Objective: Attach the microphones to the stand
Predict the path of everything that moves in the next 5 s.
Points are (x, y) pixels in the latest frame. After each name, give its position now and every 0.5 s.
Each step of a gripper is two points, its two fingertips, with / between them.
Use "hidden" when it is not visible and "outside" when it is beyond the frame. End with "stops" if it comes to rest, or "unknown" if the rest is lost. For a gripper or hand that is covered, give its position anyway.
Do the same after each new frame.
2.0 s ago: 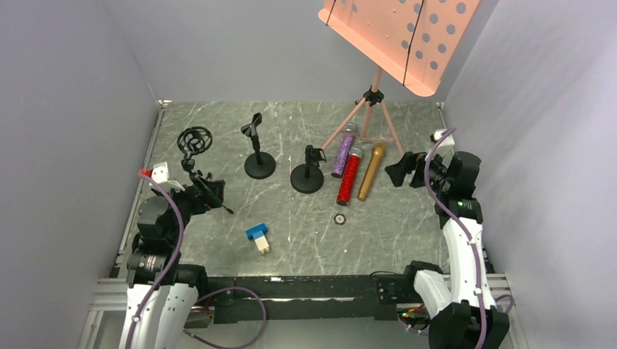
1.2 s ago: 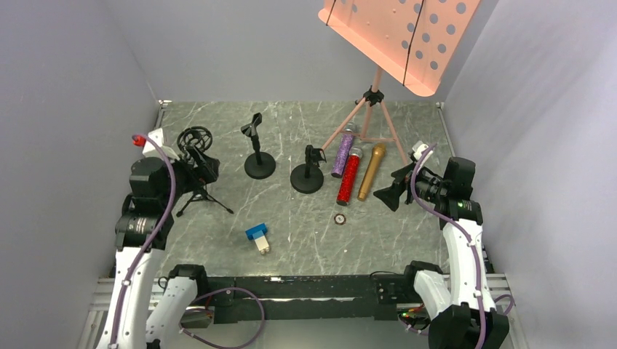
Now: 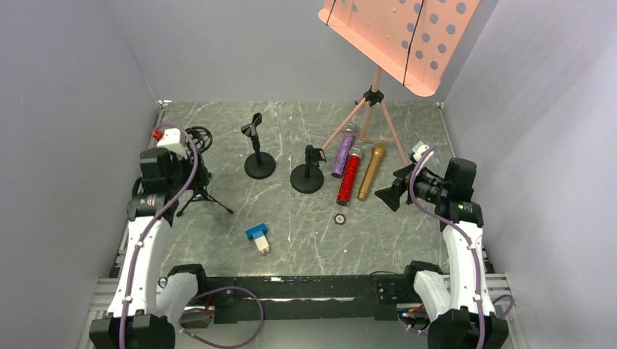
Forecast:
black tripod stand with shock mount: (200, 171) (200, 171) (201, 172) (235, 182) (277, 194) (317, 205) (325, 209) stops
robot's left gripper: (181, 173)/(206, 170) (187, 171)/(206, 171) (188, 165)/(199, 165) (207, 155)/(217, 159) (261, 165)/(267, 174) (313, 186)/(317, 196) (323, 193)/(327, 203) (310, 184)/(322, 211) (260, 174)/(280, 203) (222, 174)/(249, 188) (218, 173)/(246, 187)
robot's right gripper: (376, 191)/(393, 173) (376, 191)/(393, 173) (376, 191)/(394, 173) (376, 191)/(394, 173) (377, 191)/(395, 173) (377, 191)/(396, 173) (377, 190)/(396, 173) (378, 190)/(396, 174) (375, 190)/(392, 179) (354, 194)/(370, 187) (343, 181)/(362, 179)

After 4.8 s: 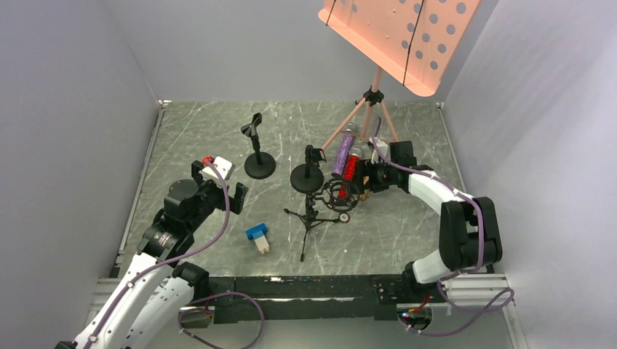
red glitter microphone: (349, 176) (349, 176) (352, 175) (361, 174) (365, 178) (374, 177) (377, 171) (371, 165) (367, 160) (363, 161) (339, 152)
purple glitter microphone: (343, 150) (343, 150) (343, 150) (334, 147) stops
robot's left gripper: (219, 173)/(247, 188) (218, 173)/(246, 187) (220, 173)/(247, 188) (222, 174)/(248, 190) (223, 173)/(249, 190) (245, 159)/(266, 173) (311, 142)/(325, 153) (348, 148)/(368, 158) (357, 147)/(373, 153) (364, 148)/(373, 151) (341, 134)/(349, 139)
robot's right gripper: (347, 190)/(363, 187) (336, 179)/(357, 177) (342, 183)/(358, 181) (354, 183)/(363, 184) (357, 179)/(364, 179) (371, 189)/(379, 183) (375, 172)/(381, 164) (367, 170)/(371, 160) (365, 175)/(367, 165) (364, 177)/(366, 166) (370, 184)/(378, 157)

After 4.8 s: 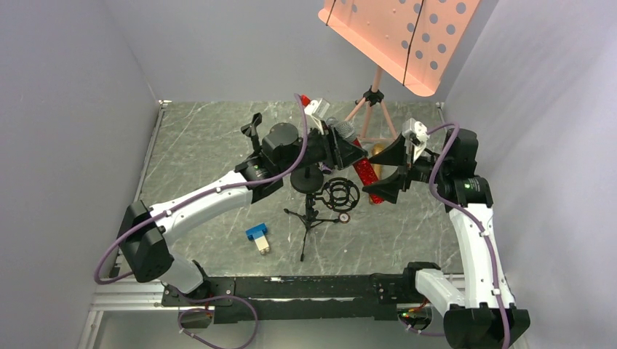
red glitter microphone: (361, 162) (318, 141) (330, 145) (339, 154) (341, 158) (342, 160) (342, 163) (344, 163) stops
robot's left gripper: (359, 148)/(367, 151) (317, 125)/(324, 135) (335, 131)/(342, 145) (346, 142)/(352, 155) (348, 146)/(354, 160) (348, 147)/(354, 160) (347, 152)/(352, 165) (351, 151)/(356, 163) (350, 151)/(355, 164) stops
robot's right gripper: (363, 186)/(368, 160) (376, 184)/(386, 160) (376, 181)/(390, 162) (377, 180)/(391, 161) (377, 180)/(391, 162) (377, 180)/(391, 162) (377, 181)/(392, 162) (377, 180)/(392, 162) (377, 181)/(392, 162) (375, 189)/(389, 167) (359, 211)/(364, 184)

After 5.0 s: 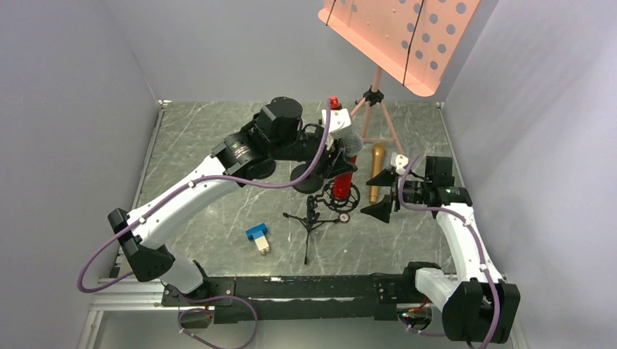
red glitter microphone: (346, 166) (344, 166) (342, 165) (339, 175) (338, 187) (337, 190) (337, 191) (337, 191) (337, 191) (337, 191) (334, 185)
robot's left gripper: (353, 155)/(357, 168) (352, 156)/(356, 169) (351, 155)/(354, 168) (346, 169)/(350, 180) (344, 181)/(348, 191) (344, 181)/(349, 191) (335, 180)/(346, 202) (294, 180)/(307, 210) (288, 206)/(299, 233) (300, 194)/(308, 211) (309, 202)/(312, 210)
robot's right gripper: (361, 209)/(366, 183) (348, 211)/(349, 188) (345, 209)/(344, 188) (344, 210)/(344, 190) (344, 211)/(343, 190) (344, 211)/(344, 189) (345, 213)/(344, 185) (348, 216)/(348, 188) (357, 214)/(359, 185) stops

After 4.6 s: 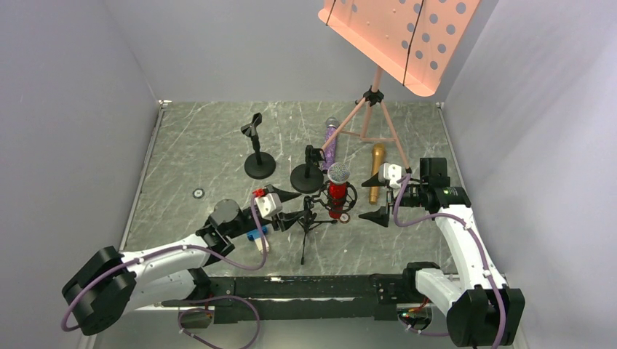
black tripod stand with shock mount: (319, 214) (315, 209) (311, 204) (293, 188) (251, 155) (209, 122) (197, 114) (199, 121) stops
red glitter microphone: (337, 191) (333, 184) (329, 176) (307, 158) (256, 121) (206, 84) (190, 77) (191, 85) stops
robot's left gripper: (301, 195)/(308, 210) (311, 203)/(313, 210) (313, 208)/(313, 208) (278, 172)/(278, 172) (207, 146)/(208, 146) (190, 116)/(191, 116) (192, 111)/(192, 111) (183, 110)/(197, 110) (173, 129)/(200, 125) (207, 154)/(226, 149) (245, 161)/(266, 163)

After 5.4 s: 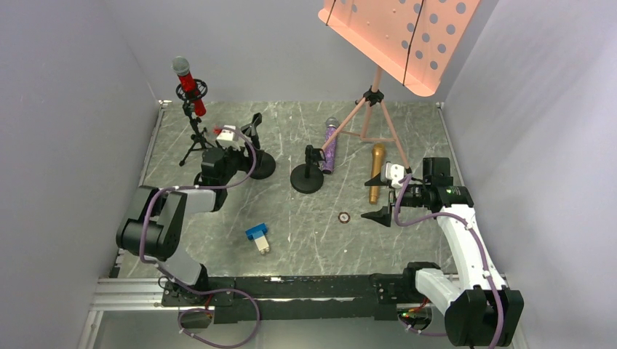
black round-base stand with clip: (257, 148) (258, 144) (265, 154) (286, 189) (302, 215) stops
robot's left gripper: (245, 148)/(264, 151) (258, 134)/(261, 134) (266, 143)/(270, 146) (296, 187)/(298, 193) (314, 204)/(316, 210) (297, 192)/(310, 218) (236, 162)/(264, 181) (210, 178)/(240, 187) stops
robot's right gripper: (361, 214)/(365, 184) (361, 214)/(365, 185) (361, 214)/(365, 185) (361, 214)/(365, 185) (361, 213)/(365, 184) (361, 211)/(365, 183) (348, 198)/(356, 176) (329, 174)/(351, 166) (323, 156)/(342, 155) (318, 157)/(333, 156) (318, 159)/(334, 157)

